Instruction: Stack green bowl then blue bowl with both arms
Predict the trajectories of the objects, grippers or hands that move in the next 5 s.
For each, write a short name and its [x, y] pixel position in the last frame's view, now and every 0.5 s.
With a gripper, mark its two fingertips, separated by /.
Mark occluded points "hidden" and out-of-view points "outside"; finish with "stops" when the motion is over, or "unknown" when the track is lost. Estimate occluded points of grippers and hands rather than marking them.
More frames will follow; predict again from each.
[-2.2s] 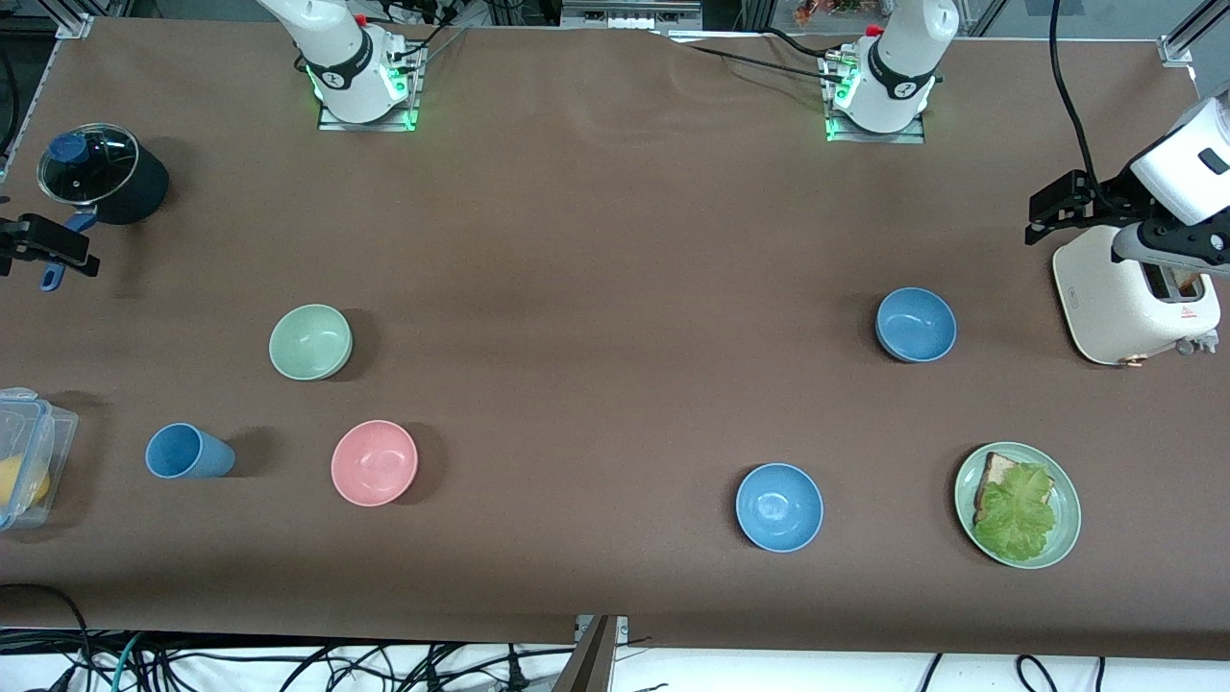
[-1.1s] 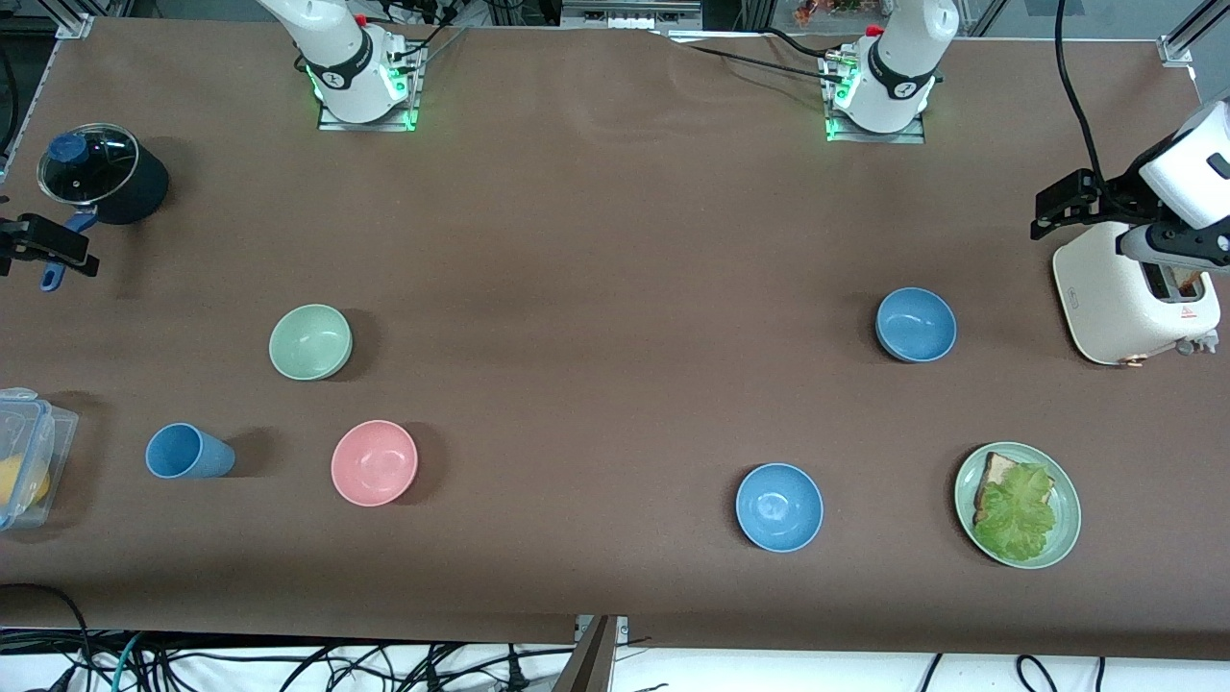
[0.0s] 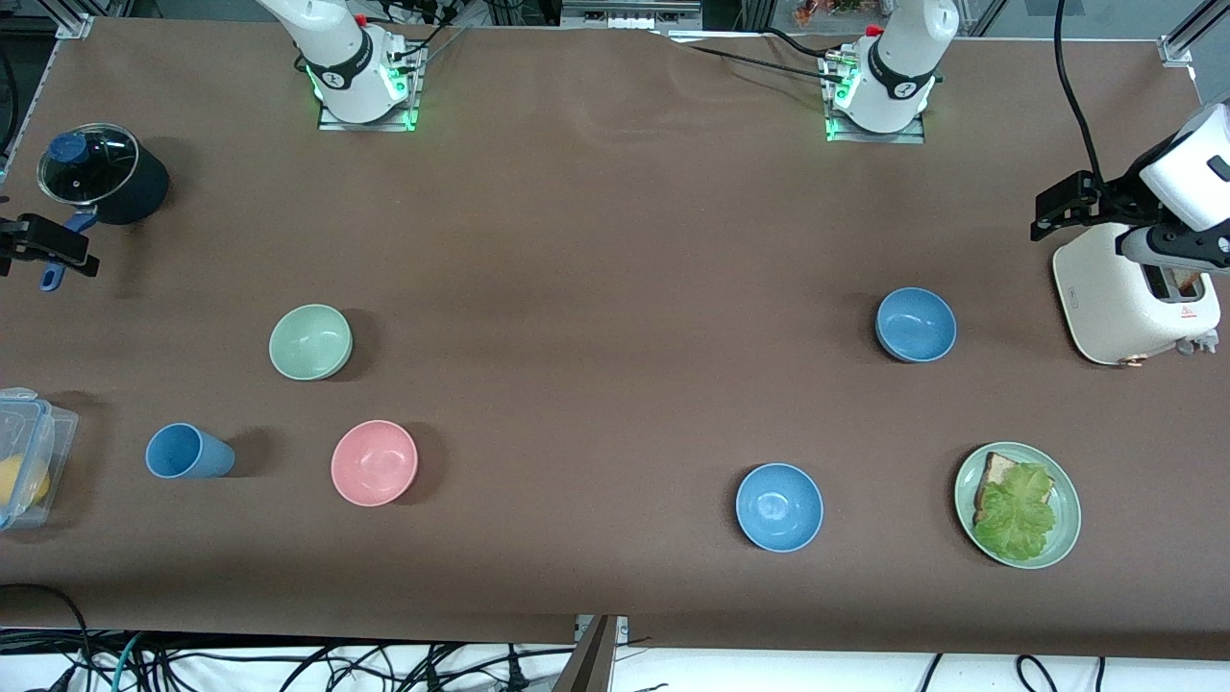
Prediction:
robot's right gripper: [10, 267]/[92, 268] [10, 267]/[92, 268] [10, 267]/[91, 269] [27, 277]/[106, 277] [82, 305]/[152, 305] [155, 344]/[211, 346] [209, 346]/[258, 350] [239, 340]/[283, 343] [255, 334]/[297, 335] [276, 335]/[294, 335] [283, 341]/[285, 341]

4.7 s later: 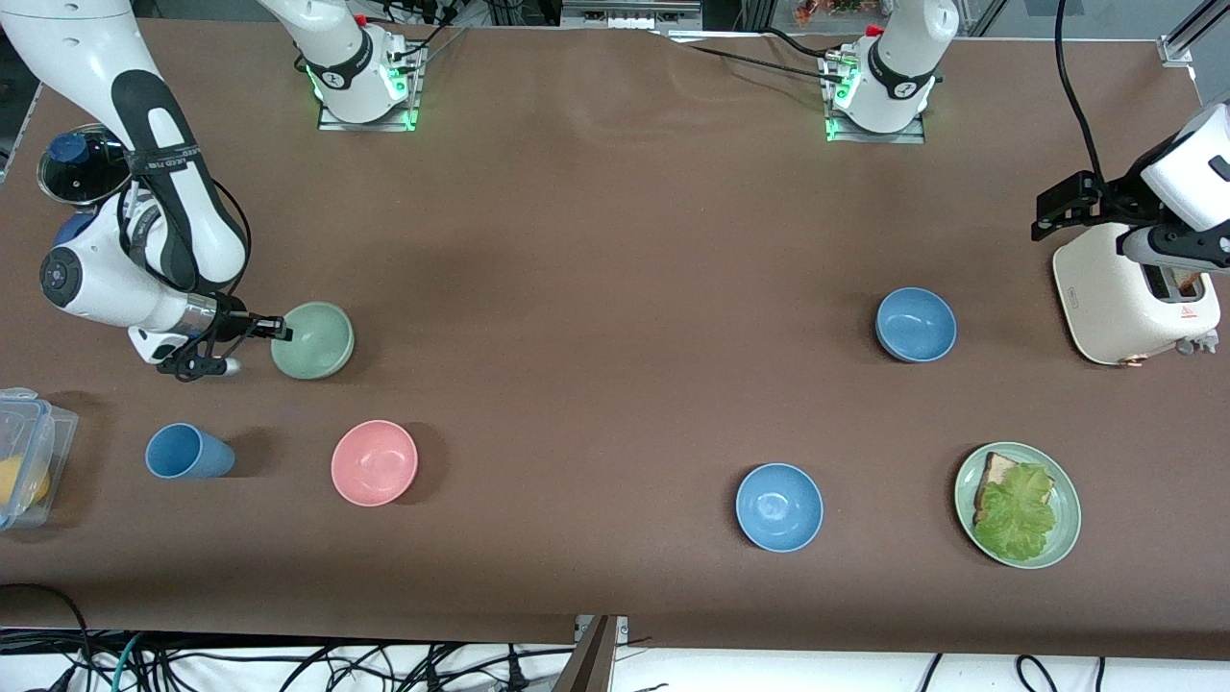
green bowl: [311, 340] [305, 348] [369, 355] [492, 344] [608, 334] [641, 327] [653, 321] stops
robot's right gripper: [284, 335]/[288, 335] [277, 349]/[279, 349] [330, 354]/[332, 354] [458, 338]/[460, 338] [581, 323]/[583, 324] [612, 314]/[614, 315] [619, 311]/[625, 313] [593, 323]/[635, 333] [443, 352]/[502, 353] [271, 365]/[335, 364] [153, 348]/[220, 349]

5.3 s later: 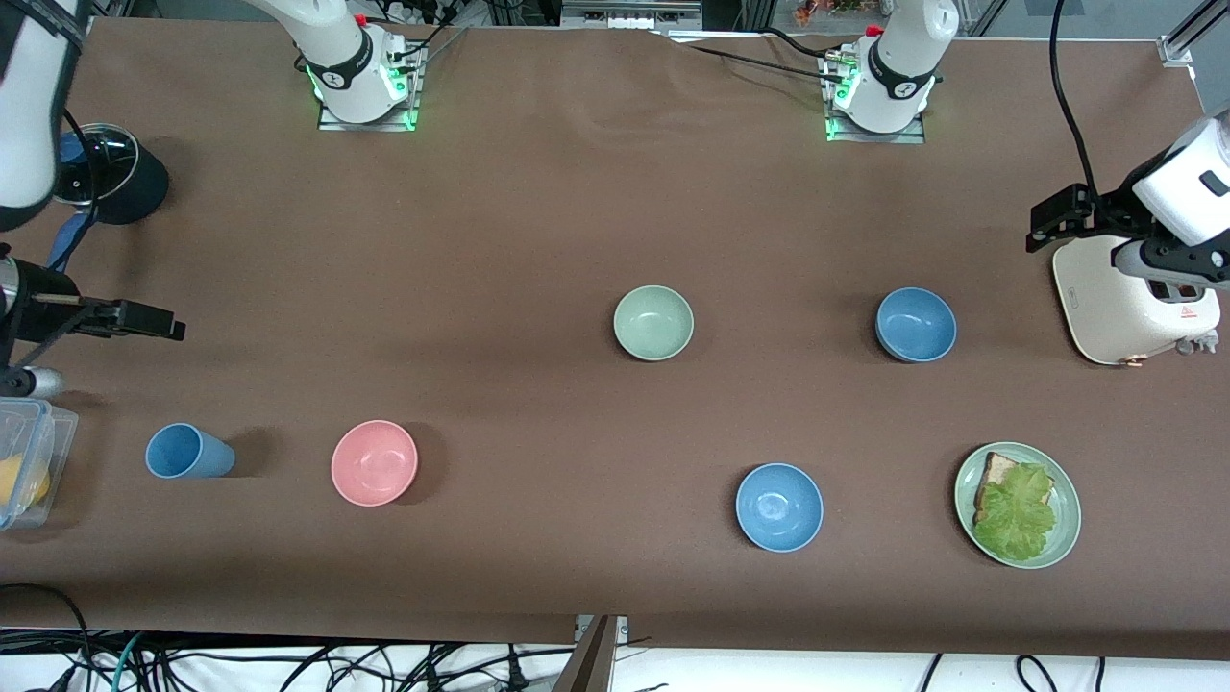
blue bowl: [917, 325] [917, 325] [917, 325] [917, 325] [918, 326] [898, 328] [840, 330] [727, 317] [654, 318] stops
robot's left gripper: [1032, 245]/[1110, 257] [1000, 298]/[1068, 307] [979, 335]/[1037, 337] [948, 335]/[997, 335] [938, 333]/[970, 332] [948, 330]/[951, 330] [920, 336]/[922, 336] [748, 320]/[750, 320] [686, 318]/[689, 318] [684, 322]/[686, 322] [687, 309]/[689, 309]
robot's right gripper: [113, 329]/[179, 331] [64, 324]/[139, 325] [42, 311]/[119, 311] [36, 284]/[115, 282] stops

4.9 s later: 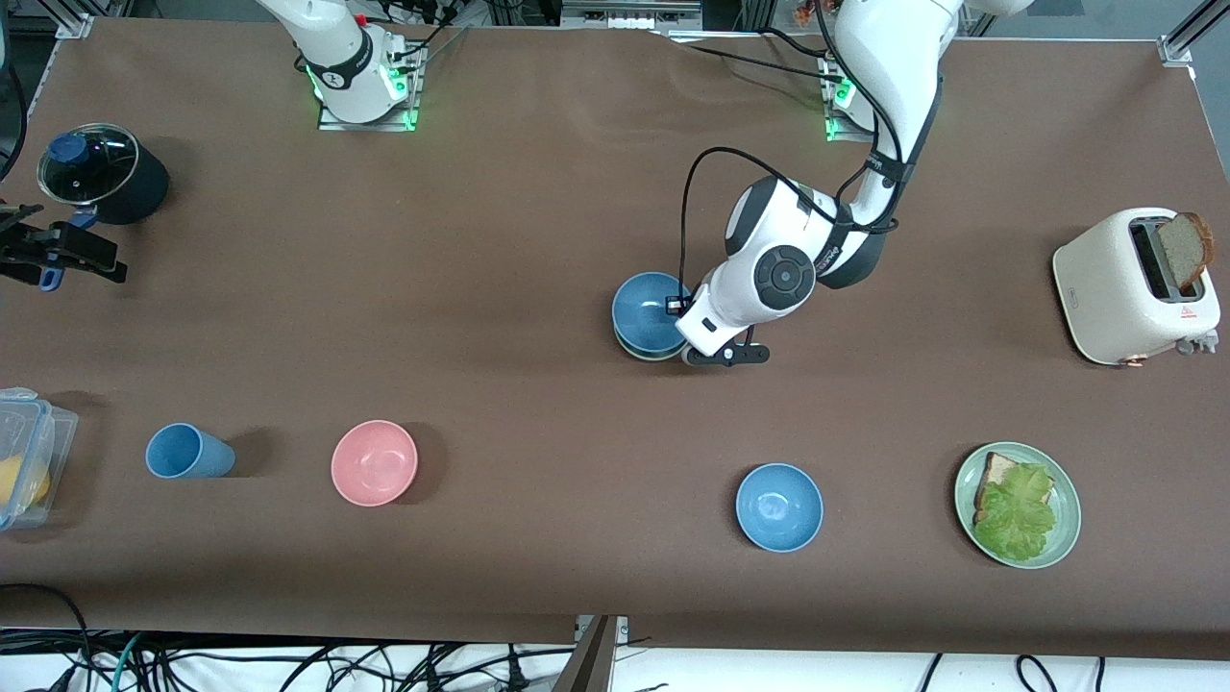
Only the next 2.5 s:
robot's left gripper: [687, 310]/[689, 310] [677, 311]/[699, 311] [715, 343]/[767, 336] [938, 281]/[982, 274] [1017, 215]/[1087, 209] [1022, 271]/[1093, 262]

